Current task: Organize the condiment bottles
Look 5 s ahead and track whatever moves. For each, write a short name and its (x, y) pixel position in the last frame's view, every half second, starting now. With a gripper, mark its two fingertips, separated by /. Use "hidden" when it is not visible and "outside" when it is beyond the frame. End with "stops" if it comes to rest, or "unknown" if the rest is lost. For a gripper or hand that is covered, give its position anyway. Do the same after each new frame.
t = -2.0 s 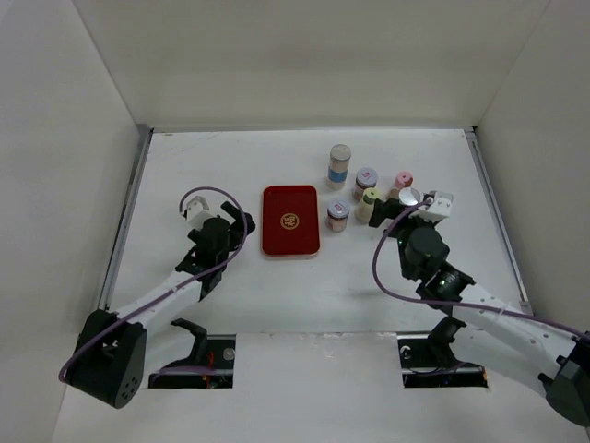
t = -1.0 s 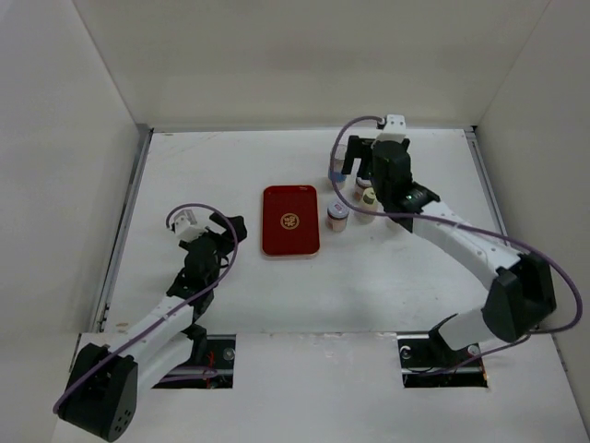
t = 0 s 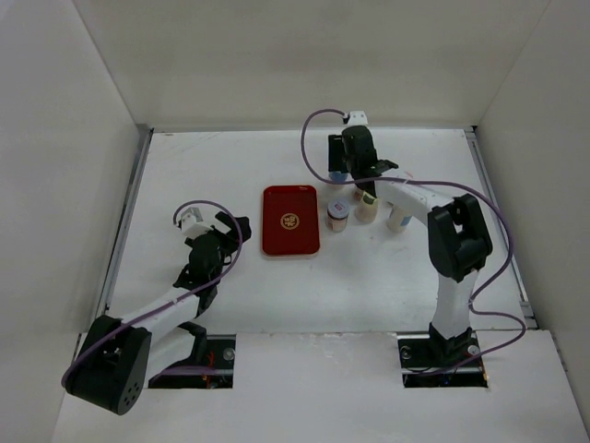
tall silver-lid blue-label bottle: (338, 167) (283, 171) (272, 202) (286, 187) (278, 191) (274, 188) stops
short white-lid jar: (337, 215) (337, 215) hidden (337, 215) (337, 215) (337, 215) (337, 215) (337, 215) (331, 210) (302, 194) (302, 196)
robot's left gripper: (223, 233)/(245, 218) (218, 233)/(240, 217) (213, 232)/(233, 215) (214, 234)/(235, 217) stops
robot's right gripper: (331, 158)/(351, 156) (277, 165)/(297, 157) (263, 198)/(282, 188) (275, 183)/(294, 175) (268, 186)/(286, 178) (259, 185)/(284, 174) (295, 179)/(325, 171) (321, 207)/(348, 203) (320, 197)/(341, 193) (293, 190)/(312, 185) (299, 171)/(326, 167)

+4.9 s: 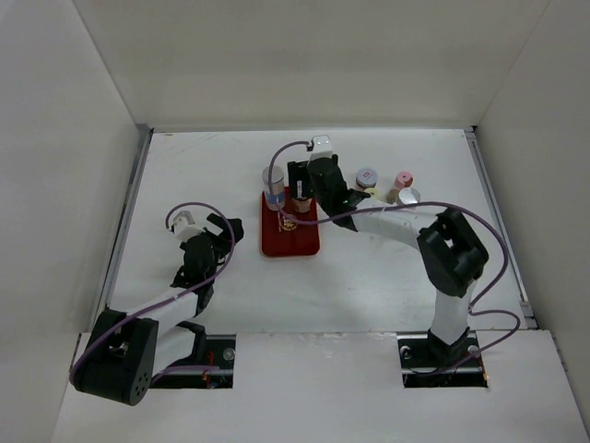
short white-lid jar: (365, 184) (365, 184) (365, 184) (362, 184) (332, 187) (293, 208) (277, 218) stops
yellow-cap shaker bottle: (368, 206) (368, 206) (368, 206) (368, 206) hidden (368, 206) (368, 206) (368, 206) (368, 206) (368, 206) (349, 205)
robot's right gripper: (291, 179)/(317, 174) (352, 160)/(381, 163) (353, 172)/(378, 174) (352, 171)/(373, 173) (332, 160)/(353, 161) (275, 196)/(295, 189) (265, 206)/(284, 198) (268, 195)/(293, 186) (355, 175)/(381, 177) (358, 189)/(379, 191) (350, 192)/(366, 192)

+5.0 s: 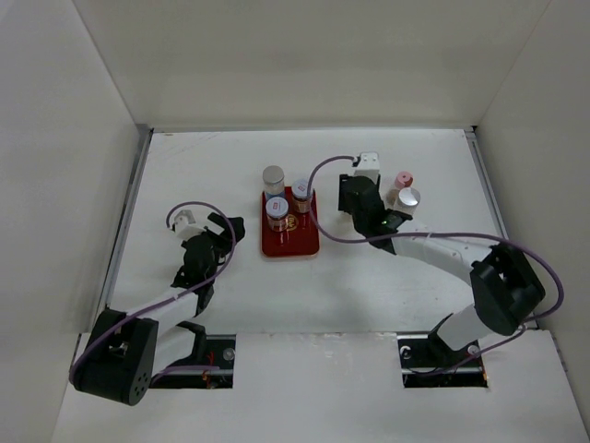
yellow-cap shaker bottle: (348, 205) (303, 223) (277, 237) stops
pink-cap shaker bottle: (399, 188) (399, 188) (399, 188) (399, 188) (399, 188) (399, 185) (379, 182) (317, 201) (307, 209) (305, 213) (305, 214)
robot's right gripper: (344, 191)/(361, 191) (284, 211)/(299, 206) (264, 228)/(283, 221) (341, 155)/(368, 158) (398, 165)/(425, 172) (397, 175)/(413, 179) (389, 144)/(405, 148) (310, 189)/(326, 186) (297, 201)/(313, 197) (308, 197)/(333, 191) (402, 182)/(434, 193)

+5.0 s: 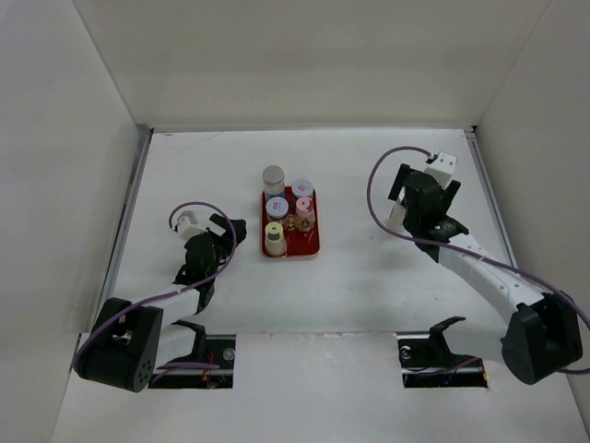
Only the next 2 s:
tall silver-lid blue-label bottle: (403, 209) (400, 209) (339, 215) (307, 228) (307, 231)
robot's right gripper: (402, 182)/(434, 193) (394, 197)/(414, 202) (330, 206)/(351, 203) (296, 221)/(316, 214) (297, 215)/(327, 205)

